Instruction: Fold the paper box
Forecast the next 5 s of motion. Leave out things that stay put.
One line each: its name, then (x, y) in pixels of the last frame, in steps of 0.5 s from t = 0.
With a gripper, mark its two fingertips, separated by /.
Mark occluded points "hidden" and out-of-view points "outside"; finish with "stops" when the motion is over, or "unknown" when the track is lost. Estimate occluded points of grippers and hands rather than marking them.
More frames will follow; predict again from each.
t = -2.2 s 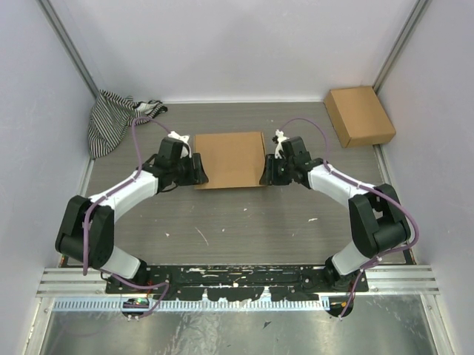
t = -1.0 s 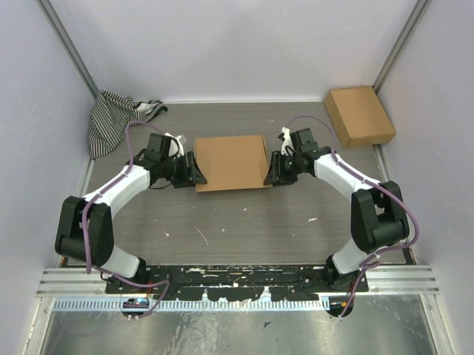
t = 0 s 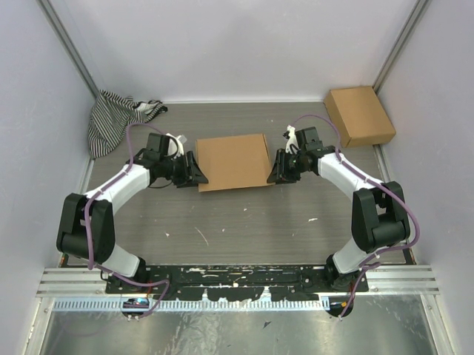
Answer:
brown cardboard box: (233, 163) (236, 161) (237, 162) (237, 162) (238, 164) (238, 161) (238, 156) stops
robot's left gripper: (199, 184)/(208, 181) (203, 184)/(210, 180) (203, 186)/(210, 182) (202, 187)/(209, 184) (204, 188)/(210, 185) (203, 186)/(209, 184) (194, 172)/(208, 170) (196, 169)/(210, 167) (202, 168)/(213, 166) (204, 171)/(213, 169) (204, 173)/(211, 170)

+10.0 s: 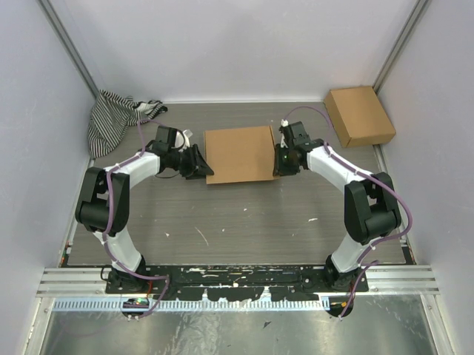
robot's left gripper: (207, 176)/(213, 173) (208, 177)/(213, 173) (208, 177)/(213, 173) (201, 170)/(211, 165) (215, 127)/(225, 124) (229, 148)/(239, 144) (230, 149)/(239, 145) (230, 151)/(238, 148) (230, 151)/(238, 148) (217, 153)/(230, 149) (197, 173)/(211, 168)
robot's right gripper: (274, 174)/(279, 175) (274, 173)/(279, 173) (273, 172)/(278, 172) (271, 165)/(281, 165) (274, 170)/(282, 170) (271, 173)/(279, 173) (270, 173)/(276, 174) stops

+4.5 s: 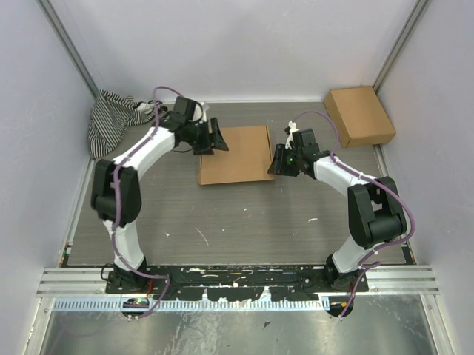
robot's left gripper: (213, 153)/(227, 149) (196, 174)/(210, 169) (195, 177)/(209, 173) (202, 177)/(211, 174) (202, 178)/(211, 176) (204, 178)/(212, 175) (204, 178)/(214, 175) (207, 178)/(215, 175) stops

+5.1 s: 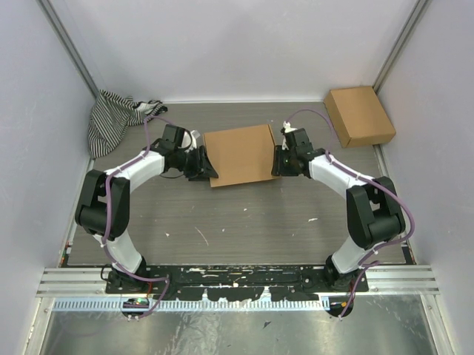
brown cardboard box: (241, 155) (240, 154) (238, 154) (237, 153) (236, 153) (236, 152) (236, 150) stops
robot's left gripper: (210, 179)/(218, 176) (211, 180)/(218, 177) (210, 181)/(218, 178) (208, 177)/(217, 174) (208, 178)/(217, 175) (209, 178)/(217, 175) (205, 173)/(214, 170) (195, 142)/(207, 139) (235, 141)/(246, 140) (242, 145)/(249, 144) (243, 145)/(249, 144)
robot's right gripper: (273, 173)/(281, 173) (273, 169)/(282, 170) (272, 166)/(283, 167) (270, 163)/(280, 163) (270, 164)/(279, 165) (270, 165)/(278, 165) (269, 163)/(276, 164) (275, 155)/(277, 155) (275, 174)/(275, 174) (267, 164)/(267, 164) (259, 160)/(259, 160)

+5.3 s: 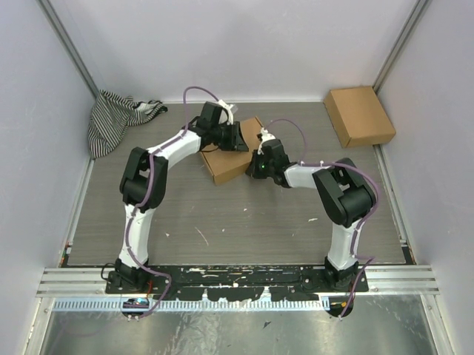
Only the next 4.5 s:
brown cardboard box: (233, 150) (231, 167) (232, 173) (234, 172) (228, 176) (223, 178) (224, 178) (226, 173) (229, 157) (228, 158)
robot's left gripper: (242, 151)/(248, 151) (238, 169)/(247, 169) (244, 154)/(254, 153) (253, 153)/(261, 152) (255, 159)/(265, 159) (207, 167)/(222, 165) (184, 188)/(202, 183) (189, 180)/(205, 176) (191, 154)/(209, 150) (180, 162)/(198, 157)
robot's right gripper: (247, 171)/(247, 171) (274, 166)/(274, 166) (281, 183)/(281, 183) (271, 171)/(271, 171) (246, 187)/(246, 187) (259, 173)/(264, 172) (256, 168)/(267, 168) (251, 171)/(261, 171) (256, 153)/(267, 154) (268, 139)/(280, 141)

